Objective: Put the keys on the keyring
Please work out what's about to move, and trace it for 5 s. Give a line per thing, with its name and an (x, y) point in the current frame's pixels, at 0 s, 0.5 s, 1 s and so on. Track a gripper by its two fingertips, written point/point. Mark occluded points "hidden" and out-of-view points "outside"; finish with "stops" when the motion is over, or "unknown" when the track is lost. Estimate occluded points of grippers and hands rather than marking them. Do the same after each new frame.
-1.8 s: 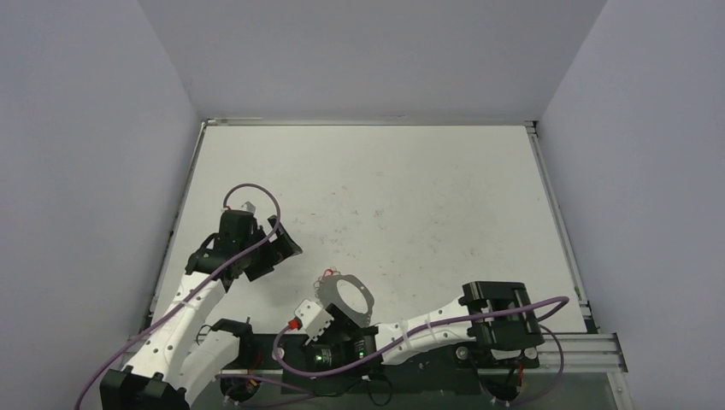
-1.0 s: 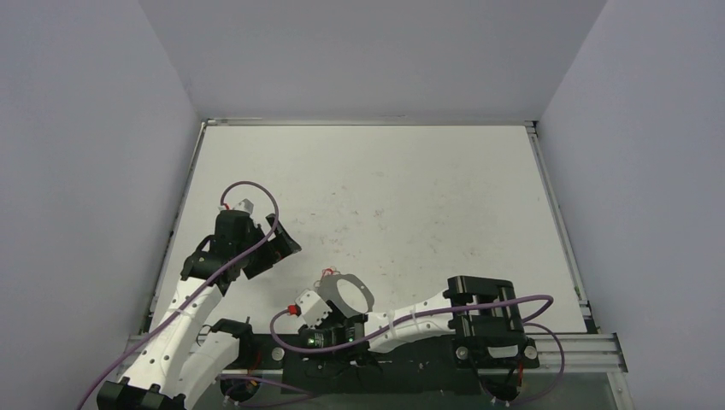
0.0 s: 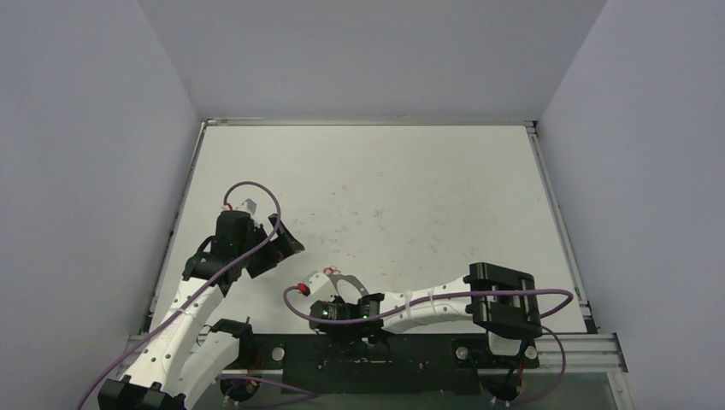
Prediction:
robot's right gripper: (328, 326)/(328, 326) (321, 332)/(331, 322) (321, 336)/(333, 323) (318, 339)/(326, 329) (315, 331)/(327, 321) (310, 334)/(331, 317) (314, 331)/(336, 312) (308, 334)/(324, 320) (319, 324)/(326, 319) (327, 319)/(327, 319) (312, 329)/(333, 312)

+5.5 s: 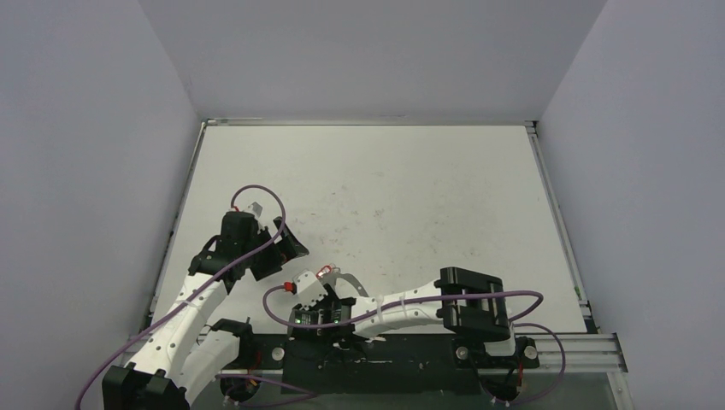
large metal keyring plate: (343, 299) (344, 299) (344, 300) (345, 300) (345, 300) (356, 295) (369, 289) (378, 285) (368, 290) (358, 295) (357, 296)
robot's left gripper: (283, 266)/(307, 251) (283, 266)/(307, 251) (284, 266)/(308, 251) (289, 274)/(312, 258) (289, 273)/(312, 258) (294, 269)/(316, 257) (318, 248)/(336, 246) (344, 245)/(357, 264) (344, 261)/(350, 282) (349, 279)/(350, 289) (354, 286)/(354, 293)
robot's right gripper: (318, 321)/(330, 312) (321, 320)/(324, 318) (319, 320)/(330, 312) (317, 323)/(330, 314) (328, 320)/(332, 317) (337, 310)/(337, 310) (376, 265)/(376, 265) (375, 269)/(375, 269) (357, 273)/(357, 273) (357, 289)/(357, 289) (355, 291)/(355, 291)

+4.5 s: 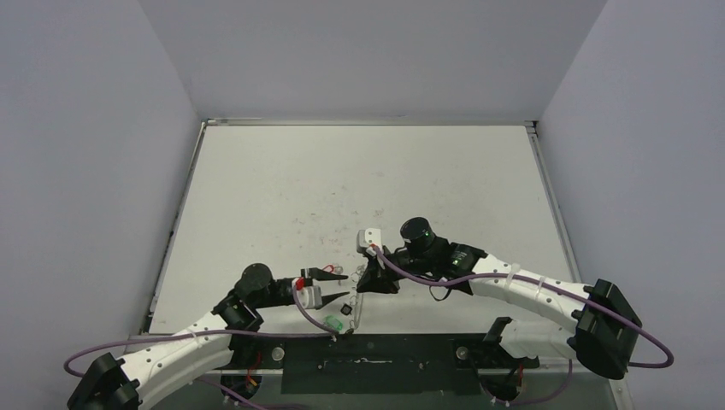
large metal keyring plate: (358, 294) (357, 296) (357, 297) (356, 297) (356, 299) (342, 309) (332, 317) (335, 318) (343, 320) stops
key with black tag: (346, 309) (347, 311) (349, 313) (347, 311) (346, 313) (332, 334) (321, 351) (321, 352) (321, 351) stops
key with black tag: (349, 332) (352, 332) (356, 333) (355, 332) (359, 333) (352, 341) (344, 348) stops
robot's left gripper: (350, 280)/(351, 290) (354, 286)/(354, 293) (356, 292)/(356, 293) (355, 290)/(355, 290) (356, 285)/(356, 285) (356, 282)/(356, 283) (318, 266)/(335, 271) (306, 299)/(321, 294) (343, 284)/(359, 282) (314, 299)/(332, 295) (313, 292)/(330, 290)
robot's right gripper: (356, 289)/(356, 289) (355, 292)/(355, 292) (353, 293)/(353, 293) (352, 290)/(353, 280) (360, 282)/(363, 264) (359, 293)/(364, 268) (347, 303)/(360, 277) (339, 295)/(357, 281) (358, 278)/(377, 268) (361, 296)/(373, 288) (363, 280)/(373, 276)

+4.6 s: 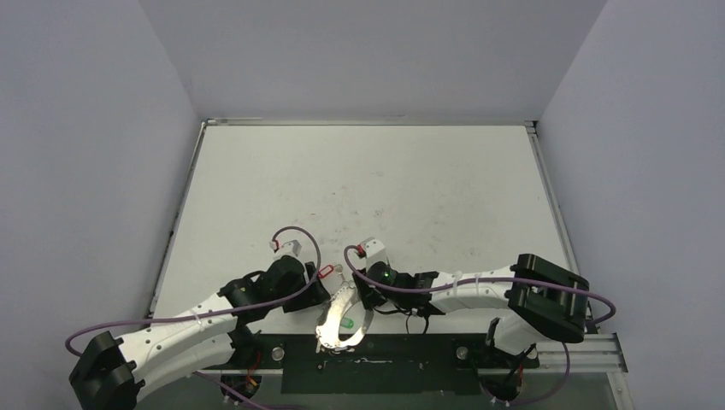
large metal keyring plate: (344, 317) (347, 316) (349, 315) (361, 295) (375, 295) (377, 307) (377, 307) (376, 307) (377, 306) (382, 311) (384, 314)
key with green tag: (343, 326) (345, 324) (347, 322) (359, 315) (366, 327) (370, 342) stops
key with black tag: (321, 348) (321, 345) (321, 343) (335, 327) (356, 320) (367, 341) stops
key with black tag: (342, 349) (342, 349) (342, 350) (357, 337) (373, 334) (381, 348) (382, 347) (383, 347) (383, 349) stops
robot's left gripper: (312, 301)/(329, 296) (313, 291)/(330, 290) (317, 285)/(331, 287) (330, 255)/(343, 264) (342, 254)/(350, 269) (356, 277)/(357, 286) (360, 284)/(360, 286) (357, 282)/(357, 282) (353, 281)/(353, 281) (341, 271)/(343, 274) (335, 278)/(342, 285)
robot's right gripper: (360, 292)/(371, 286) (360, 282)/(369, 277) (359, 282)/(359, 282) (356, 259)/(356, 259) (361, 279)/(361, 279) (360, 284)/(360, 284) (357, 287)/(357, 287) (357, 280)/(357, 280) (357, 274)/(357, 274) (355, 282)/(362, 266) (356, 273)/(365, 256)

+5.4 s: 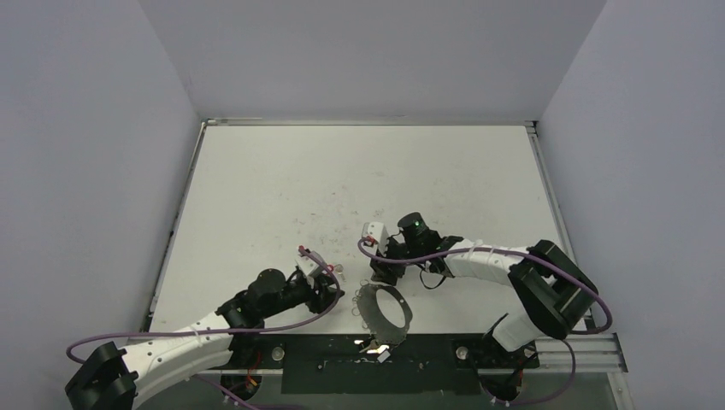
large metal keyring plate: (384, 314) (384, 314) (383, 312) (378, 309) (379, 315) (379, 315) (380, 316) (381, 315) (376, 309) (364, 300) (343, 283)
key with green tag: (370, 343) (370, 343) (370, 343) (370, 343) (369, 341) (369, 341) (368, 341) (368, 341) (366, 339) (361, 335) (355, 334)
key with black tag: (365, 342) (365, 342) (367, 343) (370, 345) (373, 348) (373, 349) (373, 350) (373, 350) (373, 348) (374, 342) (362, 319)
key with black tag: (383, 354) (383, 354) (384, 353) (385, 352) (386, 353) (386, 353) (386, 353) (387, 353) (387, 350) (385, 340) (367, 310)
robot's left gripper: (338, 282)/(345, 290) (339, 283)/(346, 292) (340, 282)/(346, 291) (344, 275)/(350, 287) (349, 280)/(353, 290) (353, 285)/(355, 292) (355, 284)/(357, 291) (359, 289)/(359, 290) (356, 284)/(356, 284) (348, 278)/(348, 278) (334, 269)/(334, 269)
robot's right gripper: (371, 278)/(375, 265) (367, 286)/(367, 277) (363, 281)/(363, 281) (357, 282)/(357, 282) (356, 289)/(356, 289) (356, 289)/(356, 289) (356, 289)/(356, 289) (358, 290)/(358, 290) (357, 292)/(357, 282) (364, 283)/(372, 248) (376, 266)/(399, 242)

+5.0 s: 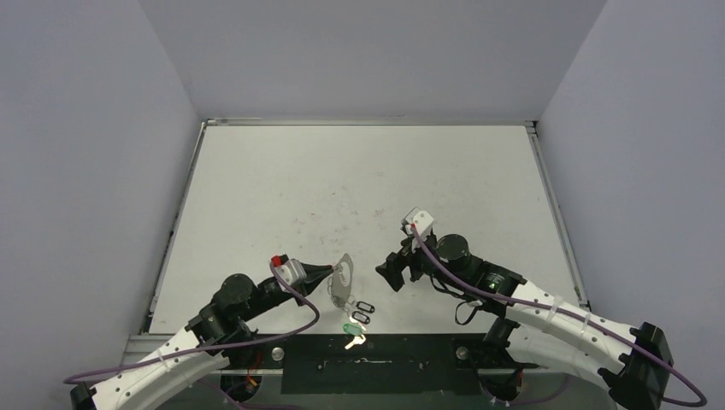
large metal keyring plate: (341, 281) (330, 282) (306, 273) (294, 270) (293, 270) (292, 270) (296, 270) (299, 270) (315, 273) (324, 275) (328, 276)
key with green tag: (355, 334) (355, 334) (355, 334) hidden hidden hidden hidden hidden (367, 294) hidden hidden
key with black tag: (360, 317) (349, 305) (333, 295) (312, 297) (307, 298) (307, 298) (308, 299) (309, 300) (313, 298) hidden hidden
key with black tag: (365, 307) (349, 292) (330, 288) (309, 288) (305, 288) (305, 288) (306, 288) (307, 288) hidden hidden hidden
robot's left gripper: (333, 268)/(333, 268) (323, 265)/(323, 265) (301, 261)/(301, 261) (288, 261)/(288, 261) (287, 262)/(287, 262) (287, 262)/(287, 262) (288, 262)/(288, 262) (292, 263)/(292, 263) (328, 269)/(328, 269) (336, 274)/(336, 274) (337, 275)/(337, 275)
robot's right gripper: (376, 267)/(399, 244) (371, 294)/(391, 275) (354, 312)/(375, 289) (346, 328)/(362, 311) (356, 330)/(366, 321) (356, 335)/(363, 329) (357, 339)/(363, 334) (365, 329)/(365, 329) (374, 277)/(374, 277) (350, 285)/(350, 285) (337, 281)/(337, 281)

